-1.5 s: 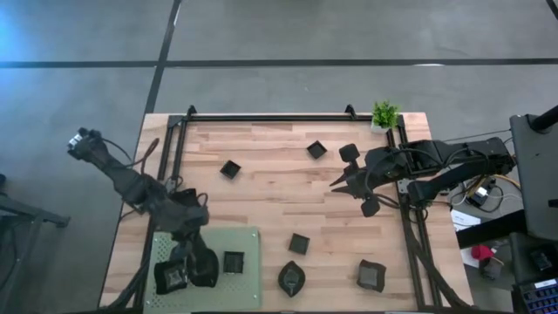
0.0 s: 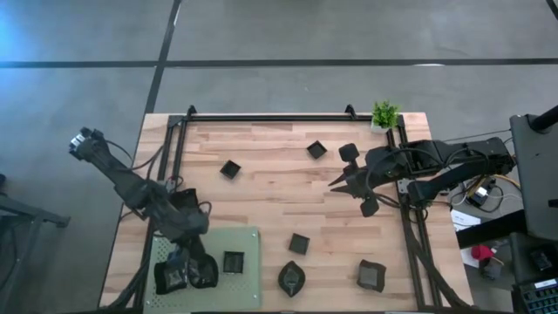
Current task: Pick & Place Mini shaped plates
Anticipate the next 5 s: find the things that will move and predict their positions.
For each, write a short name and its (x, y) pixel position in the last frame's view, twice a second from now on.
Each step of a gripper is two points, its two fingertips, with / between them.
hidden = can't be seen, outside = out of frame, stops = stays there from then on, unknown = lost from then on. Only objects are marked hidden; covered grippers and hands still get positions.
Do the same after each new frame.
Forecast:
robot's left gripper: (203, 253)/(203, 256) (213, 239)/(212, 242) (226, 197)/(227, 201) (226, 195)/(227, 199) stops
robot's right gripper: (331, 190)/(329, 186) (331, 190)/(329, 186) (335, 192)/(334, 189) (349, 213)/(348, 210) (369, 239)/(368, 236) (374, 253)/(373, 250) (371, 260)/(370, 257) (367, 259)/(366, 257) (366, 262)/(365, 260) stops

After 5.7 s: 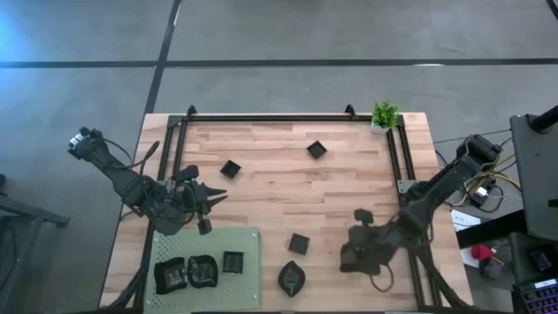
black wavy-edged mini plate: (354, 258) (321, 210) (296, 192) (285, 190) stops
robot's left gripper: (226, 191)/(227, 195) (226, 191)/(227, 195) (226, 191)/(228, 195) (227, 192)/(228, 196) (227, 193)/(228, 197) (227, 193)/(228, 197) (235, 181)/(237, 184) (266, 175)/(267, 179) (274, 181)/(275, 184) stops
robot's right gripper: (346, 246)/(346, 246) (316, 198)/(316, 198) (290, 179)/(290, 179) (278, 181)/(278, 181) (278, 183)/(278, 183) (278, 182)/(278, 177) (298, 173)/(298, 168) (323, 176)/(322, 172) (330, 176)/(330, 173) stops

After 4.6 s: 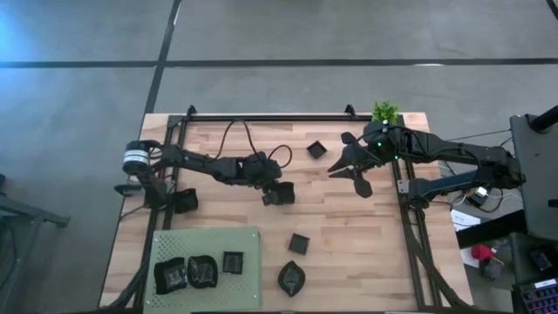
black wavy-edged mini plate: (282, 193) (282, 193) (282, 193) (283, 191) (281, 192) (283, 194) (284, 194) (286, 194) (284, 193) (270, 190) (238, 201)
robot's left gripper: (276, 178)/(277, 180) (277, 180)/(278, 183) (277, 180)/(277, 183) (274, 182)/(274, 185) (275, 182)/(276, 185) (278, 181)/(279, 184) (277, 185)/(278, 188) (275, 187)/(276, 190) (275, 188)/(275, 188) (265, 181)/(265, 181) (231, 191)/(231, 191)

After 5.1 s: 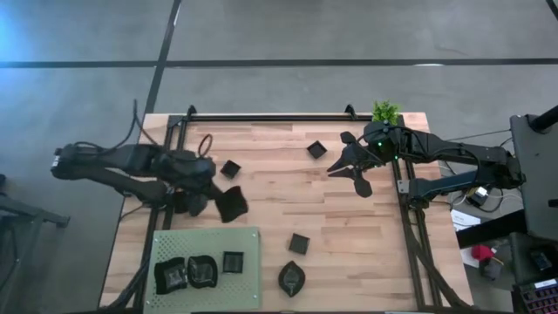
black wavy-edged mini plate: (231, 204) (203, 238) (188, 256) (182, 263) (175, 271) (173, 274) stops
robot's left gripper: (226, 196)/(226, 196) (200, 232)/(200, 232) (179, 252)/(179, 252) (165, 262)/(165, 262) (167, 263)/(167, 263) (166, 263)/(166, 263) (167, 263)/(167, 263) (167, 262)/(167, 263) (165, 259)/(165, 263) (186, 229)/(186, 232) (201, 193)/(201, 196)
robot's right gripper: (328, 176)/(328, 173) (328, 176)/(328, 173) (328, 176)/(328, 173) (329, 178)/(328, 175) (335, 191)/(333, 188) stops

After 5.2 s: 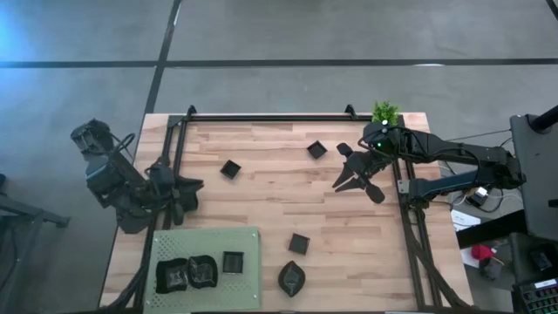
robot's left gripper: (203, 183)/(204, 185) (208, 172)/(209, 174) (202, 171)/(203, 172) (184, 175)/(186, 176) (187, 185)/(189, 185) (200, 182)/(202, 182) (213, 171)/(214, 171) (217, 167)/(221, 169) stops

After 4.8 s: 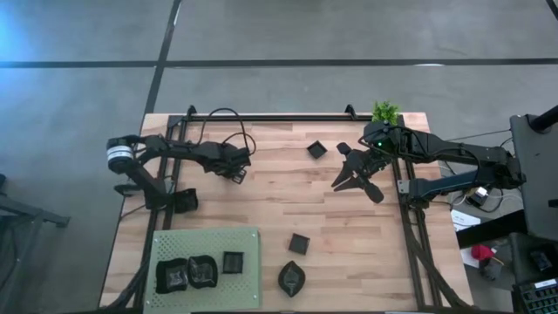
black square mini plate: (230, 169) (230, 169) (230, 170) (230, 172) (230, 173) (230, 201) (230, 229) (229, 256) (231, 260) (232, 263) (233, 265)
robot's left gripper: (221, 165)/(225, 168) (223, 168)/(224, 168) (225, 167)/(225, 167) (224, 160)/(224, 160) (221, 169)/(221, 169) (218, 200)/(218, 200) (218, 232)/(218, 232) (225, 248)/(225, 248) (227, 255)/(227, 255) stops

